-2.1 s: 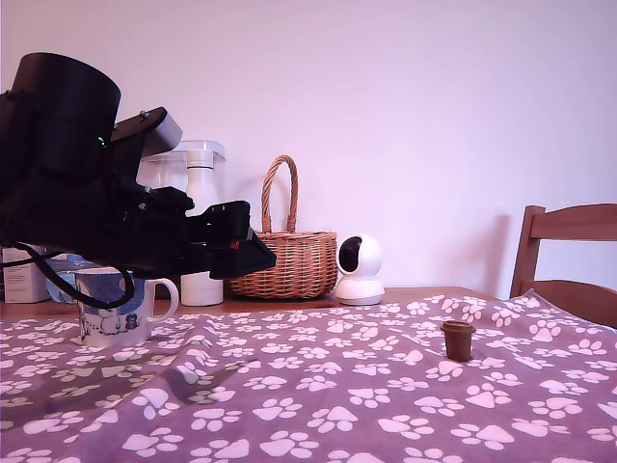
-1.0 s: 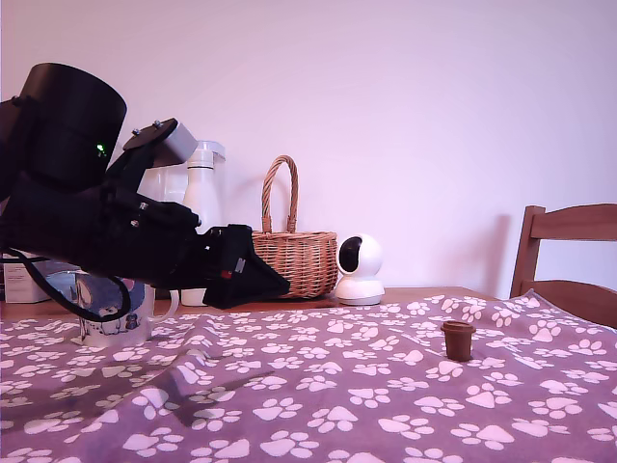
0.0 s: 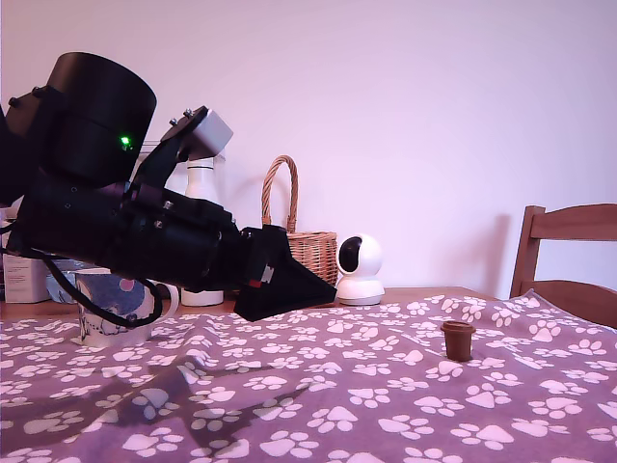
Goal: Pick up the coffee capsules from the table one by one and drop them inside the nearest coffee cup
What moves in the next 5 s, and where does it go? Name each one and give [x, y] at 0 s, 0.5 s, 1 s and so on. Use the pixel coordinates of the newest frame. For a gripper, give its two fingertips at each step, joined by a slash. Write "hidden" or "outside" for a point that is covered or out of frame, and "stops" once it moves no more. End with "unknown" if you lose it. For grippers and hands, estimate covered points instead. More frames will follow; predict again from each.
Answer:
gripper: [295, 281]/[332, 292] [295, 281]/[332, 292] [301, 257]/[339, 264] [323, 274]/[364, 280] [335, 283]/[377, 288] [362, 292]/[406, 299] [386, 307]/[432, 313] [387, 306]/[434, 310] [398, 296]/[447, 298] [421, 314]/[471, 317] [439, 333]/[490, 337]

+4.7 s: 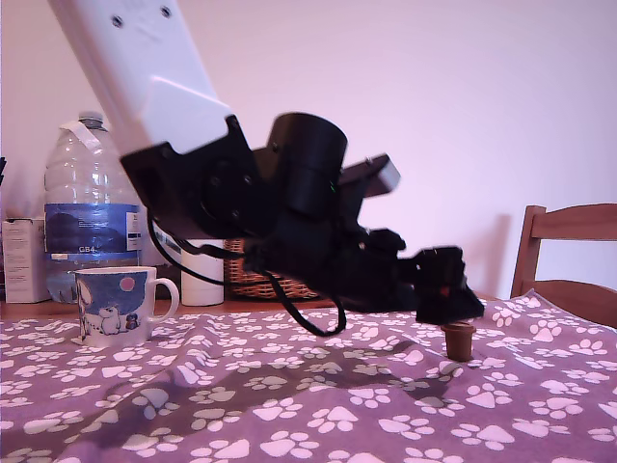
brown coffee capsule: [458, 340] hidden hidden hidden [460, 340] [460, 340] hidden [304, 220] [240, 220] [168, 222] [112, 223]
gripper: [434, 306]/[484, 309] [449, 314]/[500, 315] [448, 347]/[500, 350] [456, 349]/[489, 351] [465, 348]/[481, 349] [460, 345]/[476, 346] [407, 290]/[422, 290] [324, 231]/[338, 229] [244, 233]/[259, 231] [172, 232]/[187, 230] [112, 234]/[128, 233]

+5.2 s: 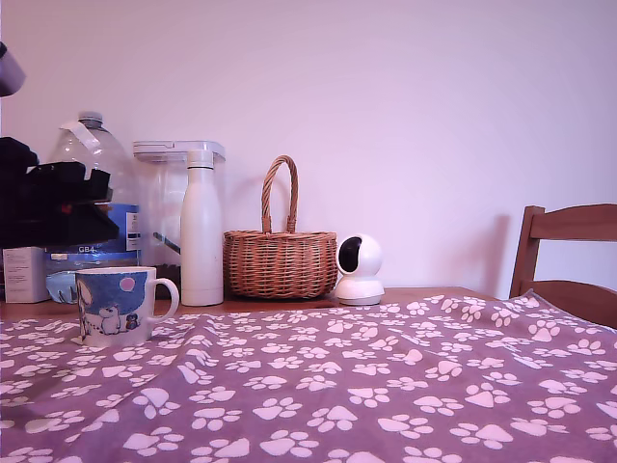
brown coffee capsule: [94, 223] [58, 222] [39, 232] [50, 210] [82, 199] [117, 221] [110, 245] [105, 249] [103, 249] hidden hidden
gripper: [95, 231]/[112, 230] [55, 230]/[72, 229] [26, 248]/[45, 247] [47, 223]/[64, 222] [87, 219]/[102, 217] [123, 234]/[137, 232] [108, 263]/[123, 261] [105, 264]/[119, 261] [105, 263]/[120, 261] [107, 249]/[146, 244] [117, 194]/[139, 191]

